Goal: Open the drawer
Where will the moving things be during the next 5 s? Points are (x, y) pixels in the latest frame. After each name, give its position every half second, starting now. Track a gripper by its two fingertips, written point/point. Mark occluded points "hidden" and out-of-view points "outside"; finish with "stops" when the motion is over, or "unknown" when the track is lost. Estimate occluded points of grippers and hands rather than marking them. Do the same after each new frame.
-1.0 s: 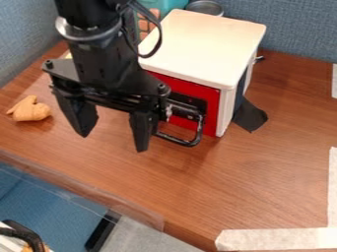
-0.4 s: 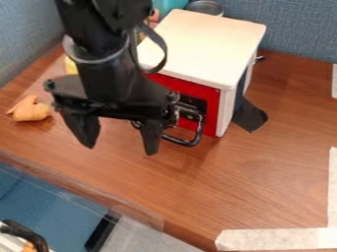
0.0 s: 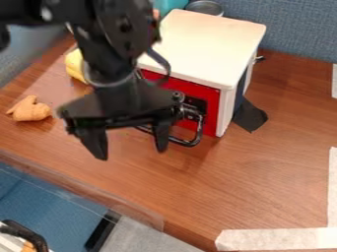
red-fronted drawer: (187, 83) (187, 83) (187, 83) (187, 83) (187, 83) (187, 83) (187, 83) (180, 93) (174, 105) (169, 114) (165, 123)
black gripper: (105, 160)/(162, 152) (123, 166)/(167, 143) (132, 162)/(169, 134) (139, 155)/(170, 125) (147, 155)/(174, 124) (155, 156)/(176, 129) (166, 152)/(173, 141) (156, 164)/(164, 153) (148, 181)/(156, 169) (140, 196)/(153, 179) (131, 211)/(150, 189)

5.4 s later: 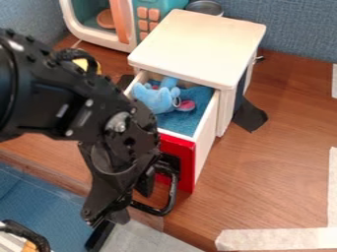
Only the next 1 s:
black gripper: (125, 223)/(147, 197) (97, 211)/(137, 182) (81, 204)/(132, 173)

